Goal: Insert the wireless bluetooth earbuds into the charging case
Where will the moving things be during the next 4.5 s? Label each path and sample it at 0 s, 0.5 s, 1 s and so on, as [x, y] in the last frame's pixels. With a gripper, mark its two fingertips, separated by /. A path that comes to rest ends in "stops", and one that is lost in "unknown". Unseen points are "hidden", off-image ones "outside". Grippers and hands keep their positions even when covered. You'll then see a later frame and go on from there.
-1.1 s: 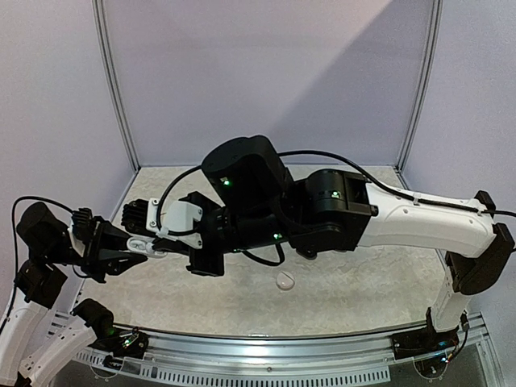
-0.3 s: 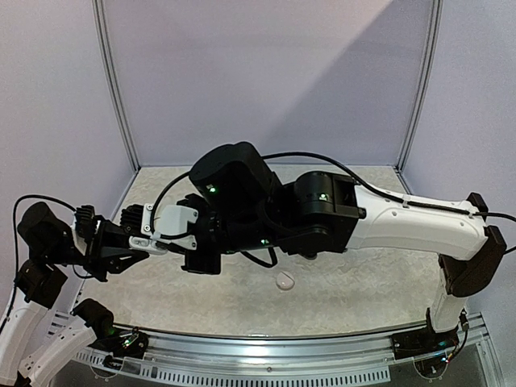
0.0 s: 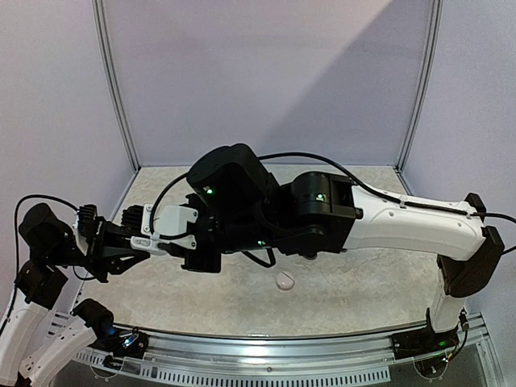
white earbud charging case: [150, 244] [157, 240] [153, 242] [156, 243] [155, 244] [177, 224] [275, 233] [276, 254] stops
robot's left gripper: [149, 242]/[148, 253] [154, 241]/[153, 252] [151, 242]/[152, 253] [154, 240]/[155, 250] [154, 242]/[153, 252] [154, 223]/[155, 256] [122, 209]/[146, 215] [120, 210]/[145, 214] [114, 209]/[140, 212] [112, 214]/[139, 216]
robot's right gripper: [162, 244]/[163, 233] [168, 236]/[170, 223] [156, 225]/[158, 221] [177, 243]/[188, 213] [160, 257]/[165, 231] [168, 243]/[171, 234] [278, 248]/[285, 249] [270, 256]/[285, 258] [284, 202]/[315, 201] [392, 217]/[422, 225]

